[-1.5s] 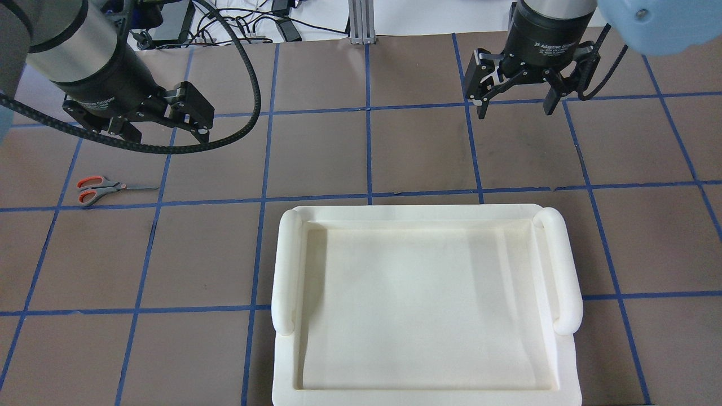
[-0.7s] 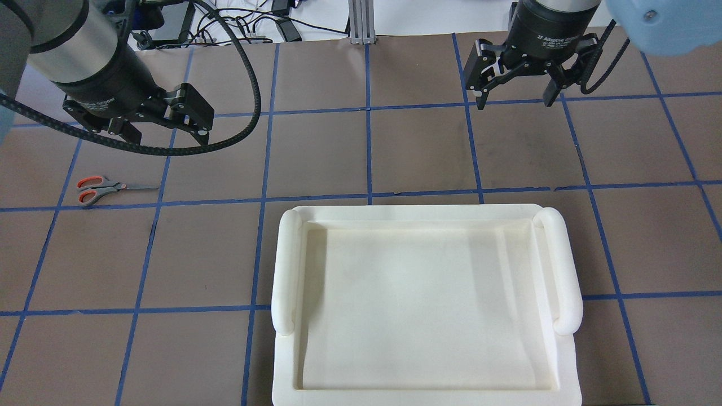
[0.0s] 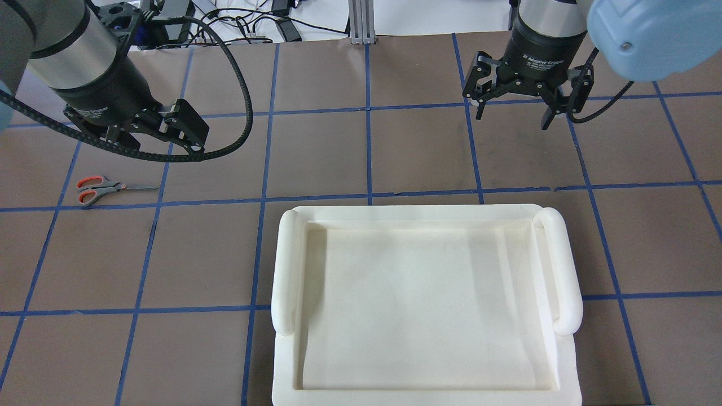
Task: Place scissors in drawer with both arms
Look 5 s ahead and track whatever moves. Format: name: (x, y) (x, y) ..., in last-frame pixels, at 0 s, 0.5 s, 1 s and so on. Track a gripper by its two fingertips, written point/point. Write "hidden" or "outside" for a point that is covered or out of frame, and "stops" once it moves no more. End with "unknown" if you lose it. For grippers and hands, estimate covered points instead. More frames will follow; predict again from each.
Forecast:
robot's left gripper: (141, 152)/(200, 156) (114, 139)/(160, 154) (92, 131)/(114, 162) (107, 133)/(103, 167) (123, 140)/(109, 170) (117, 144)/(102, 175) (118, 150)/(106, 180) (120, 154)/(108, 185) (122, 158)/(109, 188) (125, 167)/(111, 198) (120, 175)/(106, 206)
robot's right gripper: (482, 115)/(541, 124) (482, 103)/(534, 130) (452, 116)/(484, 152) (419, 146)/(436, 183) (407, 164)/(415, 199) (402, 177)/(405, 210) (403, 189)/(405, 221) (402, 196)/(404, 226) (399, 200)/(401, 230) stops

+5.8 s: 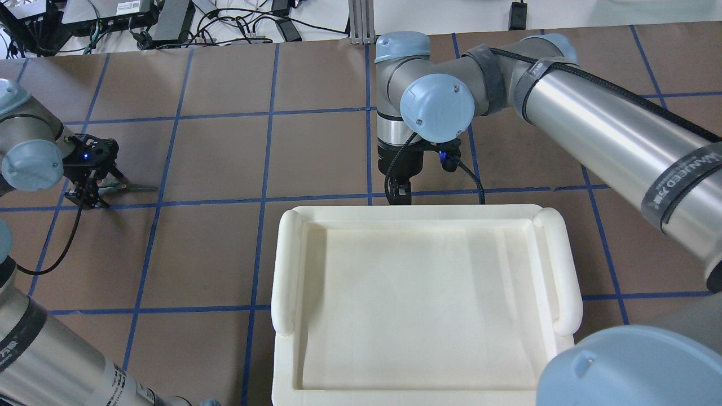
orange-handled scissors: (114, 189) (112, 191) (110, 193) (108, 188) (104, 181) (99, 170) (119, 153) (165, 140) (188, 148) (211, 157) (226, 163)
wooden drawer with white handle: hidden hidden (405, 263) (405, 251) (405, 241) (405, 231) (405, 222) (405, 213) (405, 206) (405, 199) (405, 195)
robot's left gripper: (121, 179)/(109, 207) (121, 180)/(111, 204) (120, 186)/(114, 199) (117, 183)/(112, 194) (113, 177)/(108, 188) (105, 168)/(100, 179) (119, 149)/(113, 162) (169, 137)/(163, 150) (204, 142)/(197, 156) (221, 150)/(216, 165) (233, 159)/(230, 173)
robot's right gripper: (400, 208)/(402, 236) (397, 202)/(400, 231) (394, 189)/(400, 219) (392, 177)/(401, 208) (391, 165)/(400, 195) (391, 156)/(401, 186) (390, 149)/(400, 179) (390, 140)/(400, 169) (389, 133)/(400, 162) (389, 128)/(401, 157) (390, 120)/(401, 149)

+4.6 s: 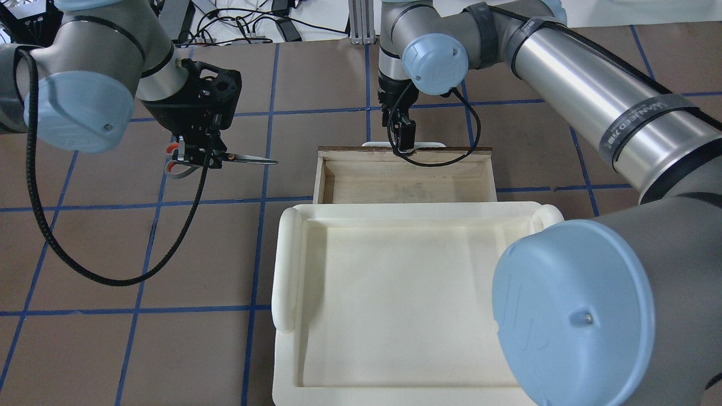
orange-handled scissors: (217, 159) (229, 164) (242, 169) (249, 171) (261, 172) (285, 170) (321, 167) (358, 173) (380, 179) (392, 185) (398, 192)
robot's left gripper: (223, 153)/(219, 167) (235, 160)/(233, 174) (244, 162)/(242, 177) (253, 165)/(252, 179) (262, 166)/(261, 180) (284, 162)/(284, 177) (323, 160)/(323, 175) (357, 164)/(358, 179) (378, 174)/(380, 188) (387, 178)/(388, 192) (395, 186)/(395, 200)
robot's right gripper: (389, 126)/(401, 155) (391, 118)/(402, 147) (392, 115)/(404, 144) (397, 107)/(409, 138) (418, 86)/(446, 116) (471, 66)/(519, 89) (490, 57)/(550, 70) (485, 64)/(546, 73) stops

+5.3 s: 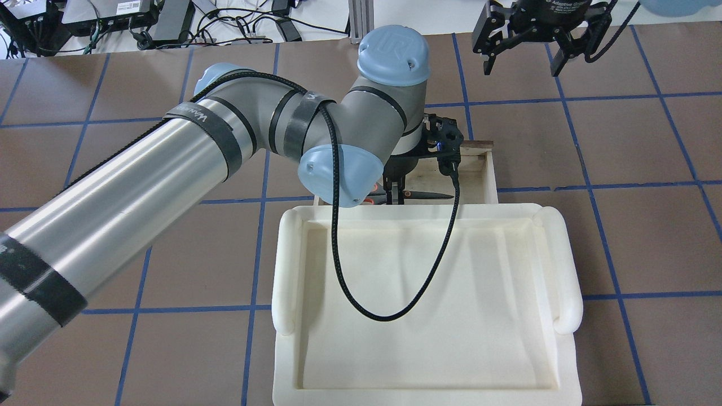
orange-handled scissors: (398, 196) hidden hidden hidden (386, 209) stops
robot's left gripper: (394, 190)/(394, 204) (391, 199)/(392, 213) (390, 204)/(391, 218) (391, 204)/(391, 218) (390, 184)/(392, 222) (371, 143)/(375, 186) (310, 122)/(320, 164) (234, 117)/(269, 145) (207, 130)/(260, 136) (169, 139)/(230, 138) (166, 149)/(228, 145)
robot's right gripper: (489, 69)/(551, 71) (489, 69)/(551, 71) (489, 69)/(550, 70) (488, 69)/(550, 70) (489, 69)/(550, 71) (488, 70)/(550, 72) (484, 75)/(546, 77) (484, 90)/(547, 91) stops

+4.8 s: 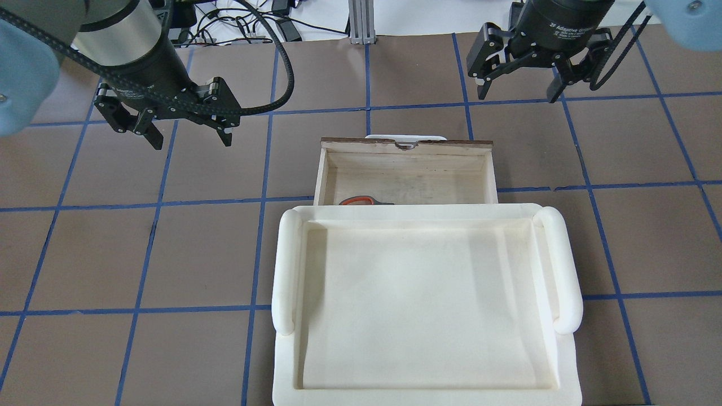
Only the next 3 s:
robot's left gripper: (165, 145)/(227, 142) (166, 150)/(228, 145) (171, 149)/(232, 145) (178, 139)/(236, 140) stops
robot's right gripper: (483, 94)/(547, 97) (492, 95)/(558, 96) (494, 97)/(560, 98) stops

